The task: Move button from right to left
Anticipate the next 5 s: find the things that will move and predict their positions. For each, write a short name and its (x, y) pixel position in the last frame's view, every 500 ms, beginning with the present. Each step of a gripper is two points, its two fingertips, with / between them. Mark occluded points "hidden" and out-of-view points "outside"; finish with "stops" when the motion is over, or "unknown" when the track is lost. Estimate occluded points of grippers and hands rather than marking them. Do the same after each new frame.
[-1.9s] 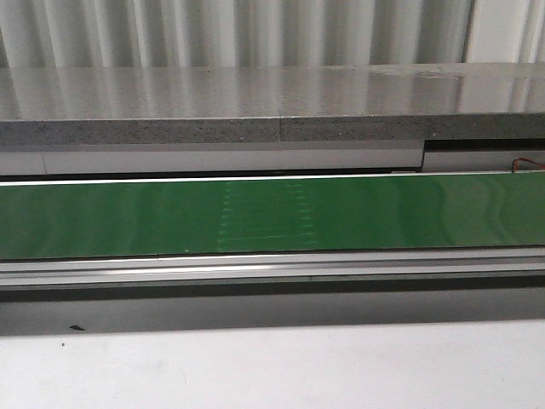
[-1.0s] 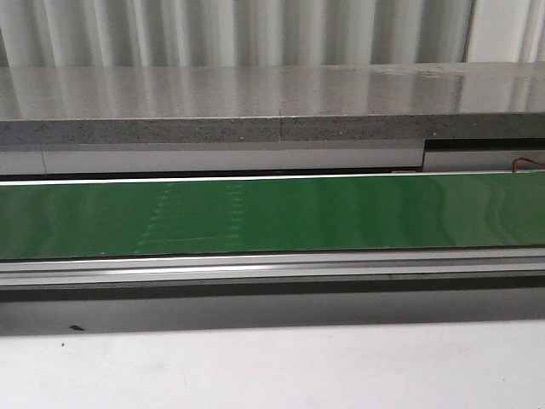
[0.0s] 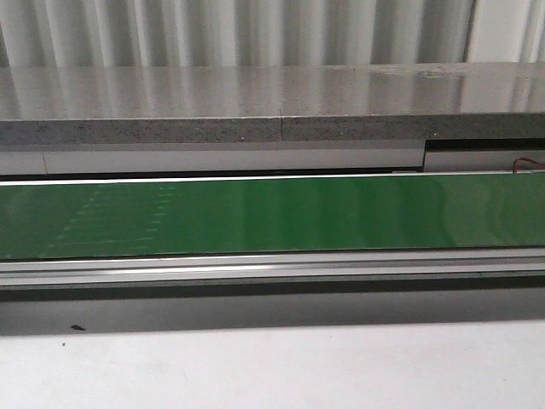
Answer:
push button with yellow cap and blue base: hidden hidden hidden hidden hidden hidden hidden hidden (543, 189) (543, 190) (515, 191)

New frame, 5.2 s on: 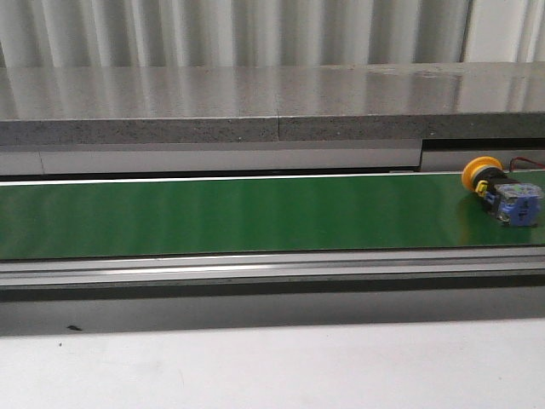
push button with yellow cap and blue base: (503, 192) (462, 193) (425, 194) (385, 195) (346, 196) (306, 197) (266, 199) (226, 200) (185, 201) (151, 203) (112, 182)
robot's left gripper: outside outside outside outside outside outside outside (20, 152)/(97, 107) (97, 187)/(181, 172) (101, 227)/(182, 220) (107, 236)/(146, 235)

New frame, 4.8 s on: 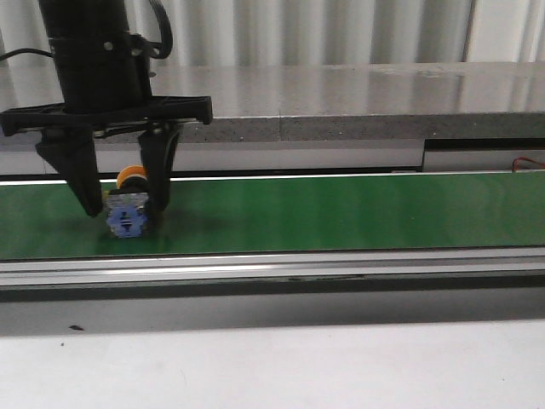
push button with yellow cap and blue base: (131, 204) (82, 150) (3, 111) hidden hidden hidden hidden hidden hidden hidden hidden
robot's left gripper: (105, 236)/(159, 233) (100, 186)/(138, 184) outside/(14, 142) outside outside outside outside outside outside outside outside

